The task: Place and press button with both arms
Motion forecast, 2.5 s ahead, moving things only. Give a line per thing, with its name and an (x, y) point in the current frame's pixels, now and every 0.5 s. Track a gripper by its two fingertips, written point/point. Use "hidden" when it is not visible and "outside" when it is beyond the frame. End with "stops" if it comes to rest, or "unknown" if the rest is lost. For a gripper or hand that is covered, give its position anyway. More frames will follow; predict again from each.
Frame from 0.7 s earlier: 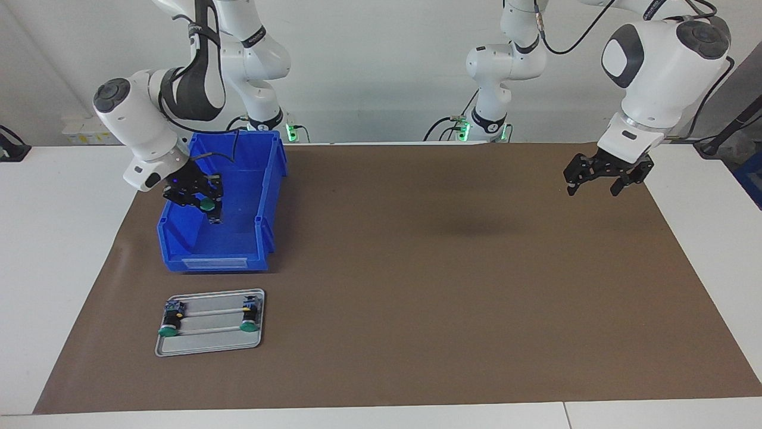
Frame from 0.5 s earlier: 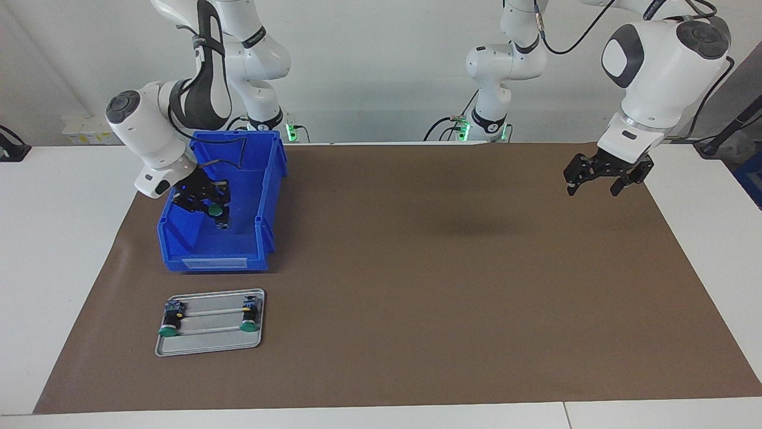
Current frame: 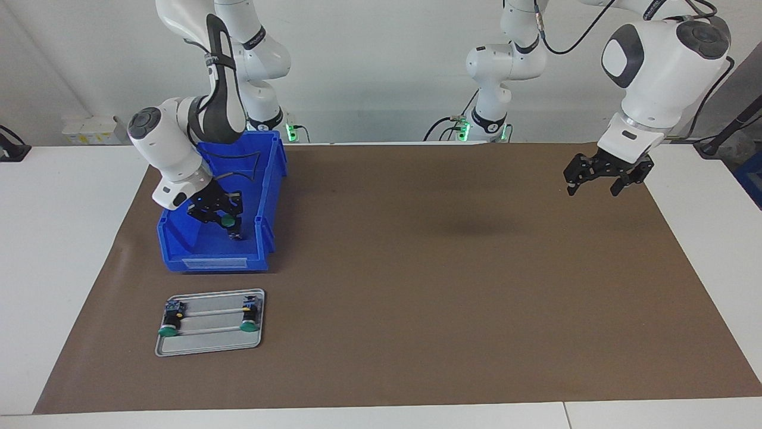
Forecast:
robot's right gripper: (226, 226)/(240, 222) (218, 227)/(246, 219) (204, 220)/(238, 218) (204, 209)/(241, 212) (166, 164)/(206, 170) (155, 141)/(198, 146)

